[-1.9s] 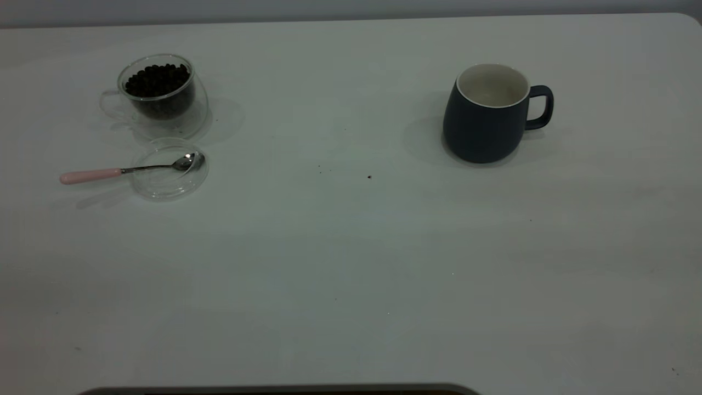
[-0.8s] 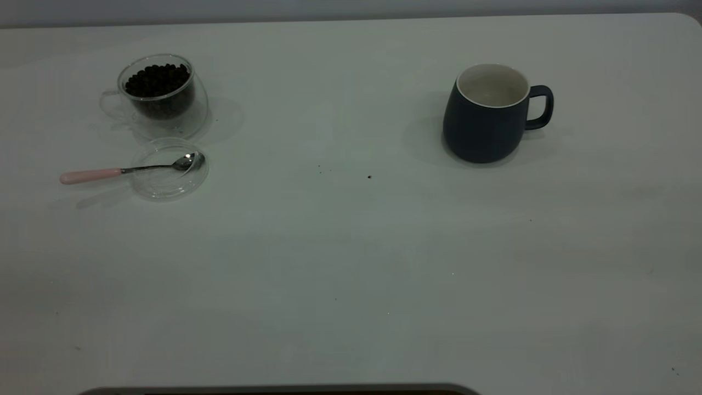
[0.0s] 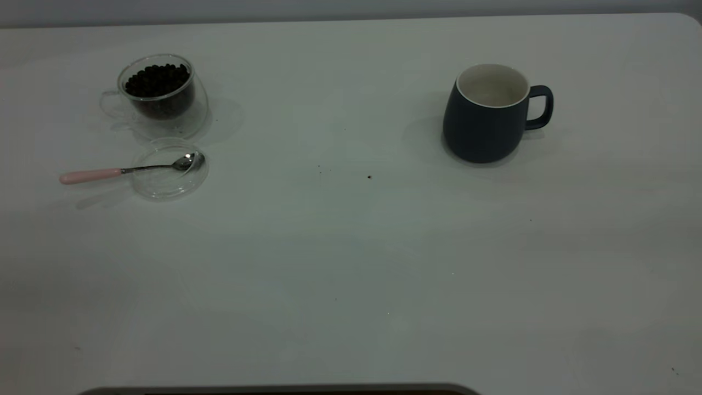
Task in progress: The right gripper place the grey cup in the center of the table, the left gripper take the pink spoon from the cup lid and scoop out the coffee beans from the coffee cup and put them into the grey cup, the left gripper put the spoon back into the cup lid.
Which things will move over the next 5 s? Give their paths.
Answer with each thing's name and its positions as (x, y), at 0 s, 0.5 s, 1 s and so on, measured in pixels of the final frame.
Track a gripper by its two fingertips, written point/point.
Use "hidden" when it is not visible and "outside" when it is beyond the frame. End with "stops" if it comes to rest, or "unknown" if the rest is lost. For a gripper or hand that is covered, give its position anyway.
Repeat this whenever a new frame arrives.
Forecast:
dark grey cup: (491, 113) (491, 113) (491, 113) (491, 113) (478, 110) (419, 104) (367, 110) stops
robot's right gripper: outside outside (681, 14)/outside (609, 91)/(612, 53) (545, 115)/(549, 79) (453, 118)/(458, 83) (407, 113)/(412, 77) (450, 74)/(480, 59) outside outside outside

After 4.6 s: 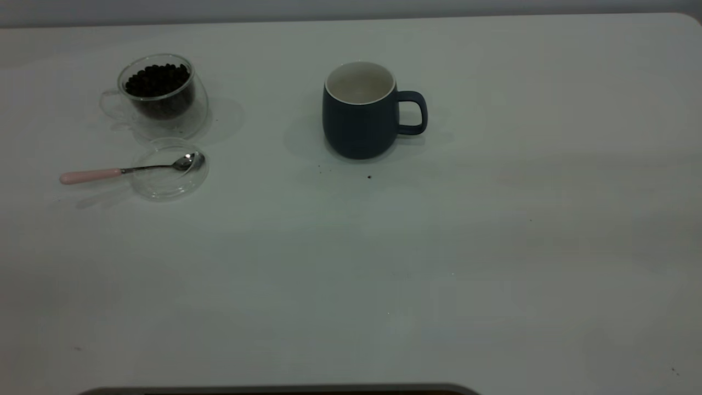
robot's left gripper: outside outside outside outside outside outside outside outside outside/(4, 136) (6, 189)/(19, 155) (47, 190)/(61, 160)

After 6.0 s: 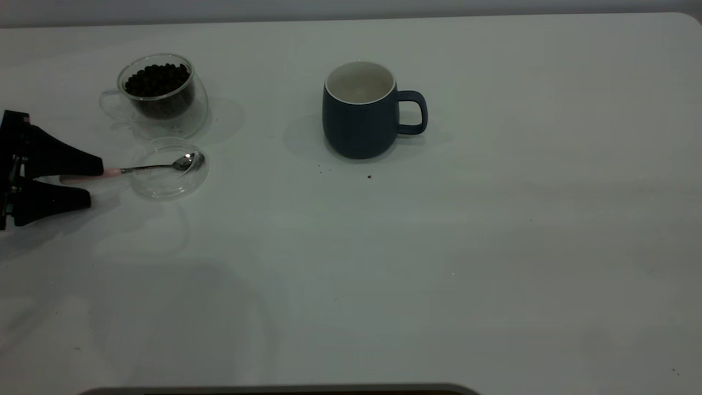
pink-handled spoon: (133, 169) (133, 167) (131, 161) (124, 149) (112, 137) (83, 40) (78, 49) (94, 77) (109, 86) (109, 79) (96, 77)
robot's left gripper: (85, 201)/(98, 169) (90, 191)/(94, 179) (92, 186)/(95, 176) (81, 160)/(84, 153) (60, 150)/(63, 143) (26, 39)/(26, 32) (20, 38)/(22, 31) (50, 87)/(52, 81) (69, 99)/(70, 92) (70, 88)/(71, 80) (42, 88)/(42, 79)

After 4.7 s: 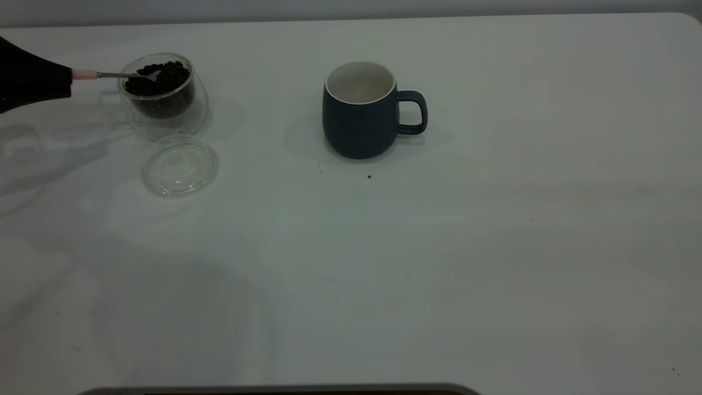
pink-handled spoon: (109, 75) (88, 79) (86, 76) (85, 73) (122, 64) (181, 51) (236, 43) (278, 55) (308, 60) (302, 46) (295, 32)
spoonful of coffee beans: (168, 75) (149, 78) (148, 76) (147, 75) (184, 66) (243, 54) (297, 47) (336, 58) (365, 66) hidden hidden
robot's left gripper: (66, 85)/(67, 78) (41, 91)/(41, 82) (41, 90)/(41, 82) (41, 90)/(41, 82) (32, 68)/(32, 59) (120, 56)/(121, 47) (204, 44)/(205, 34) (254, 69)/(256, 60) (275, 77)/(278, 70) stops

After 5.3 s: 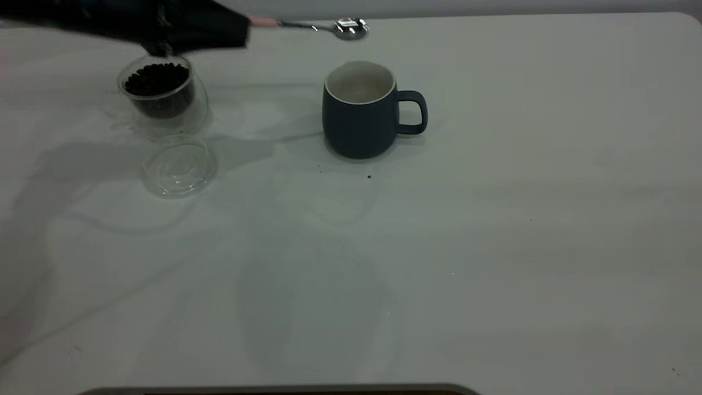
pink-handled spoon: (292, 24) (221, 67) (150, 110) (98, 149) (121, 167) (126, 168) (131, 168) stops
robot's left gripper: (248, 34)/(249, 29) outside (44, 75)/(45, 66) (44, 163)/(46, 156) (75, 185)/(77, 178) (82, 188)/(83, 180) (80, 191)/(83, 166) (5, 137)/(10, 112) outside outside outside

